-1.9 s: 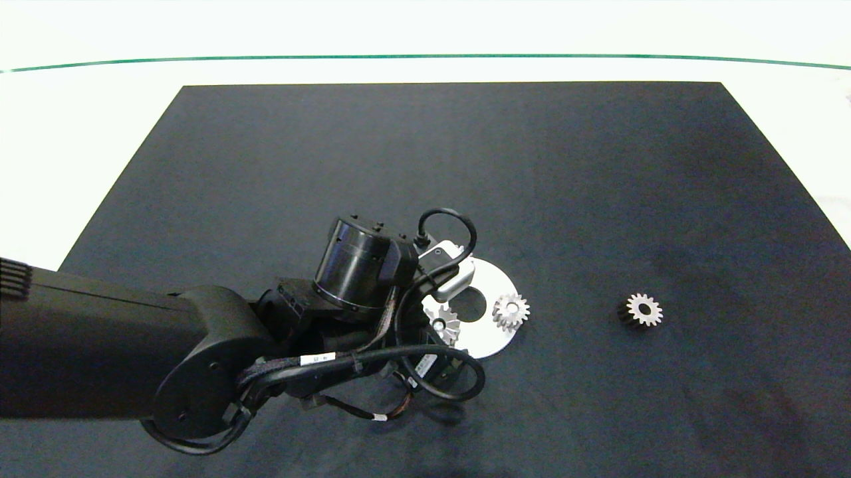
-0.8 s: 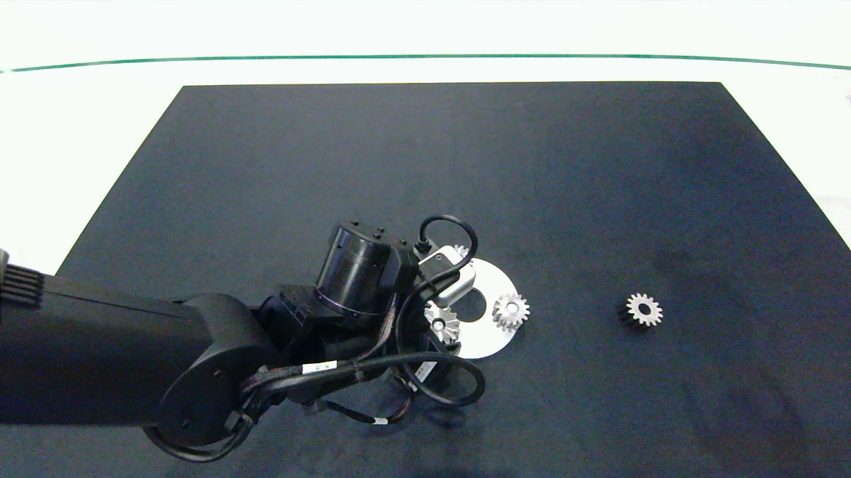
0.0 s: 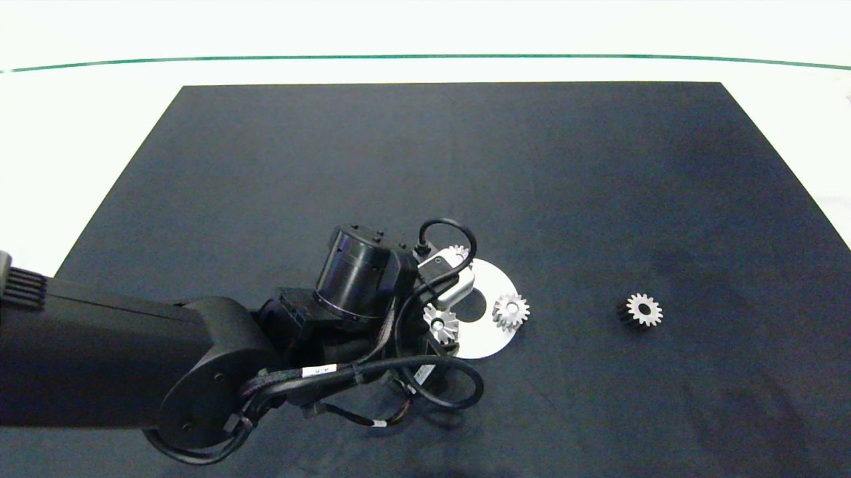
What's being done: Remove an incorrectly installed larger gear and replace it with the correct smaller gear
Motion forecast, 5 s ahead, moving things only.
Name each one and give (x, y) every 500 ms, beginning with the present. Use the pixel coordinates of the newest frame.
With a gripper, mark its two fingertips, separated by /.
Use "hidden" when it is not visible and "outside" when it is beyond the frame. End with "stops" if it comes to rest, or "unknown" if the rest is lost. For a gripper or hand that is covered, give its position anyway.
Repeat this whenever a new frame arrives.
larger silver gear: (441, 327) (445, 322) (443, 308) (376, 273) (310, 280) (300, 303) (298, 310) (297, 317) stops
robot's left gripper: (430, 318)/(444, 335) (437, 312)/(451, 330) (435, 294)/(450, 313) (370, 264)/(386, 280) (305, 273)/(321, 287) (295, 297)/(310, 311) (272, 297)/(323, 343) (268, 290)/(323, 334) (207, 279)/(275, 322) (68, 282)/(163, 323) outside/(97, 325)
robot's right gripper: outside outside outside outside outside outside outside outside (807, 330)/outside (740, 337)/(820, 308) (687, 328)/(760, 304)

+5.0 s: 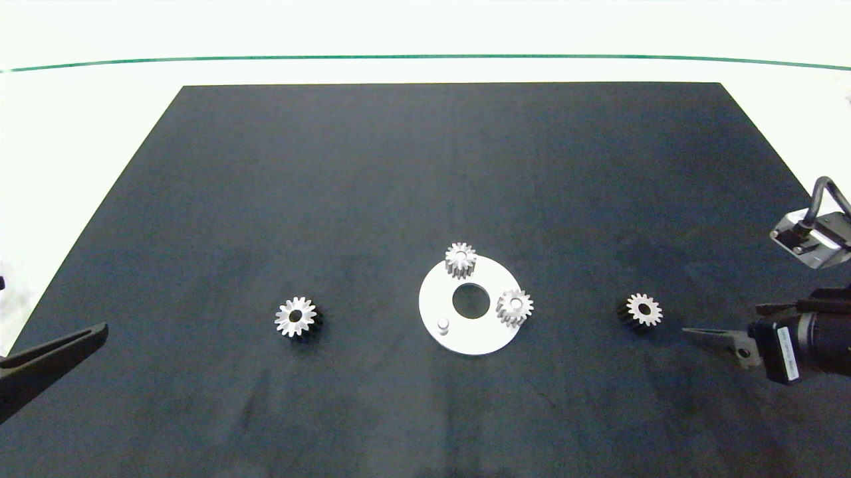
smaller silver gear: (642, 311) (642, 311) (642, 311) (642, 311) (642, 311) (642, 311) (643, 310) (643, 308) (634, 292) (626, 276) (609, 265)
robot's left gripper: outside/(97, 325) outside/(81, 326) outside/(78, 327) outside/(72, 332) outside/(70, 343) outside/(72, 353) outside/(72, 359) outside/(71, 359) outside/(67, 362) outside/(59, 366) outside/(33, 373)
robot's right gripper: (687, 328)/(760, 304) (640, 320)/(707, 296) (618, 319)/(682, 295) (614, 316)/(673, 296) (616, 312)/(665, 296) (616, 310)/(656, 299) (622, 312)/(651, 304) (628, 309)/(647, 304) (633, 312)/(646, 308) (636, 287)/(649, 283) (590, 262)/(603, 256)

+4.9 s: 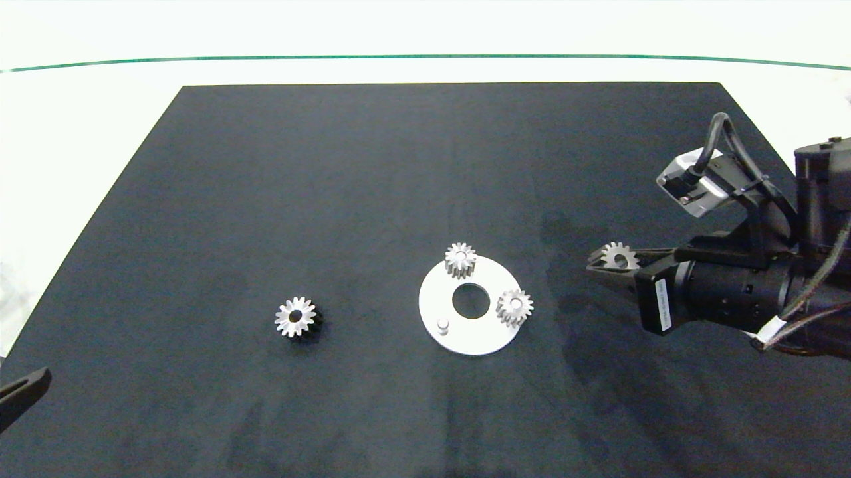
smaller silver gear: (618, 262) (550, 284) (507, 301) (471, 310) (452, 316) (443, 322) stops
robot's left gripper: outside/(35, 371) outside/(22, 381) outside/(17, 384) outside/(3, 387) outside outside outside outside outside outside outside
robot's right gripper: (599, 262)/(612, 256) (533, 288)/(545, 279) (493, 304)/(504, 294) (457, 314)/(469, 303) (439, 322)/(450, 312) (431, 321)/(443, 310) (421, 333)/(451, 306) (408, 349)/(465, 297) (446, 322)/(509, 272) (590, 242)/(672, 210) outside

